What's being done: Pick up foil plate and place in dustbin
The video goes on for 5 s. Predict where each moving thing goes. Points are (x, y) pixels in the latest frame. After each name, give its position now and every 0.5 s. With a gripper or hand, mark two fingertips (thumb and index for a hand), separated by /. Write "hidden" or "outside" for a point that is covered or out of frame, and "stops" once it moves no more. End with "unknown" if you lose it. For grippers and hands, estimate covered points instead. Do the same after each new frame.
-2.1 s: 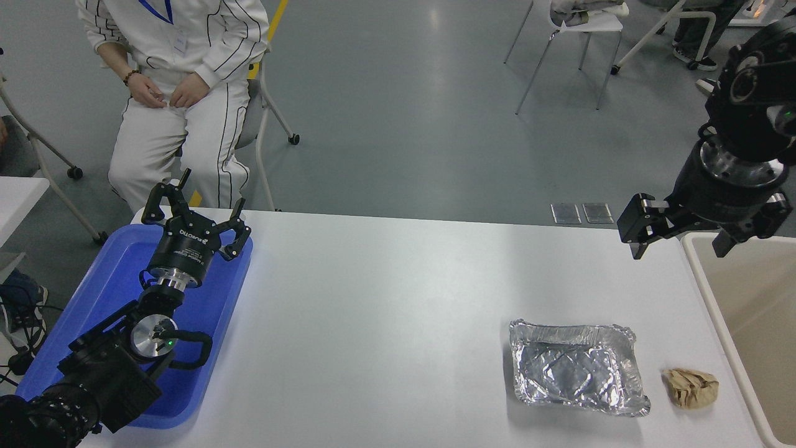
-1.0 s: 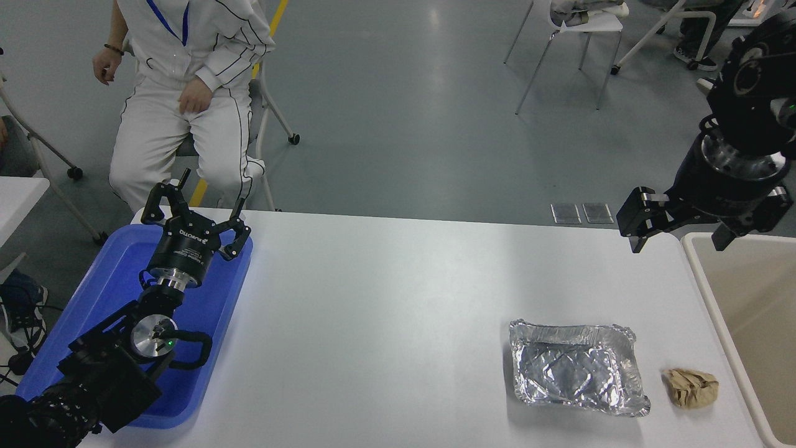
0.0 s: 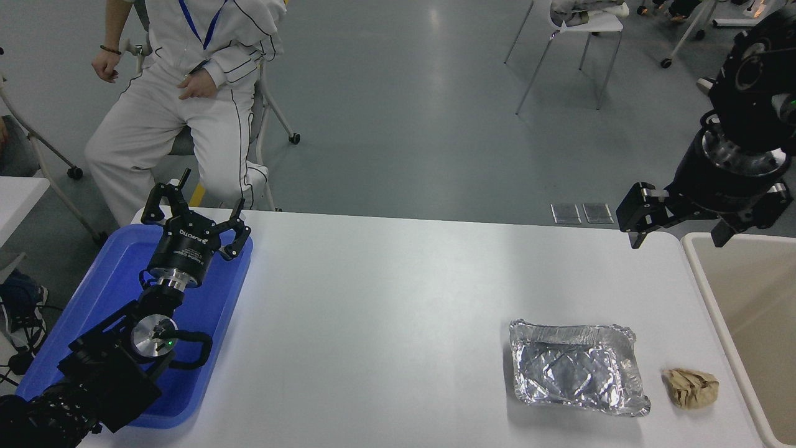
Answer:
aluminium foil tray: (577, 367) (577, 367) (577, 367) (577, 367) (577, 367) (577, 367) (577, 367) (577, 367) (577, 367) (574, 367) (560, 363)
human hand on the left: (116, 75)/(112, 82) (117, 73)/(112, 80) (126, 70)/(124, 81) (124, 70)/(123, 78) (123, 72)/(122, 79) (125, 71)/(124, 79) (148, 65)/(149, 75) (176, 58)/(180, 72) (169, 65)/(171, 79) (172, 59)/(173, 71) (170, 69)/(172, 80)
human hand on the right: (179, 86)/(180, 97) (182, 86)/(181, 95) (183, 90)/(184, 99) (232, 71)/(241, 81) (244, 66)/(255, 75) (242, 66)/(252, 75) (202, 62)/(207, 73) (146, 58)/(146, 72) (136, 66)/(137, 79) (135, 60)/(139, 71) (135, 67)/(139, 79)
robot's right gripper: (642, 243)/(720, 242) (638, 248)/(715, 247) (632, 278)/(705, 277) (614, 320)/(677, 319) (600, 353)/(655, 352) (608, 366)/(661, 369) (616, 371)/(669, 378) (620, 375)/(666, 381) (632, 387)/(637, 387) (628, 400)/(628, 400) (622, 393)/(622, 393)

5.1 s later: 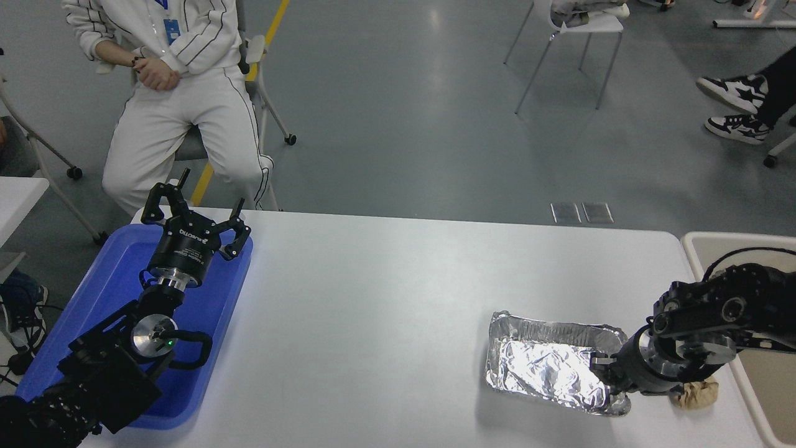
aluminium foil tray: (557, 362) (542, 350) (558, 305) (581, 266) (596, 248) (621, 244) (694, 251) (753, 253) (784, 263) (793, 274) (795, 285)
robot's right gripper: (617, 392)/(617, 392) (611, 374)/(611, 374) (629, 330)/(629, 330) (661, 287)/(661, 287) (675, 270)/(675, 270) (692, 274)/(692, 274) (778, 295)/(778, 295) outside outside outside outside

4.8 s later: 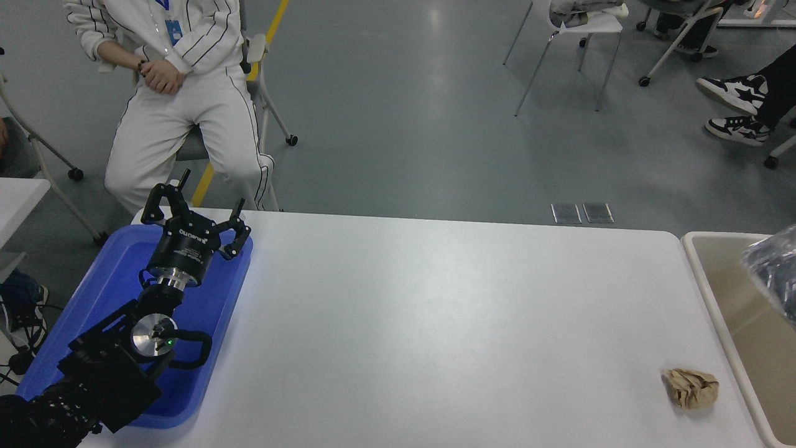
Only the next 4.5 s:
aluminium foil tray: (795, 281) (795, 291) (795, 304) (795, 306) (781, 332) hidden hidden hidden hidden hidden
robot's right gripper: outside outside outside outside outside outside outside outside (727, 279)/(786, 312) (703, 253)/(773, 270)

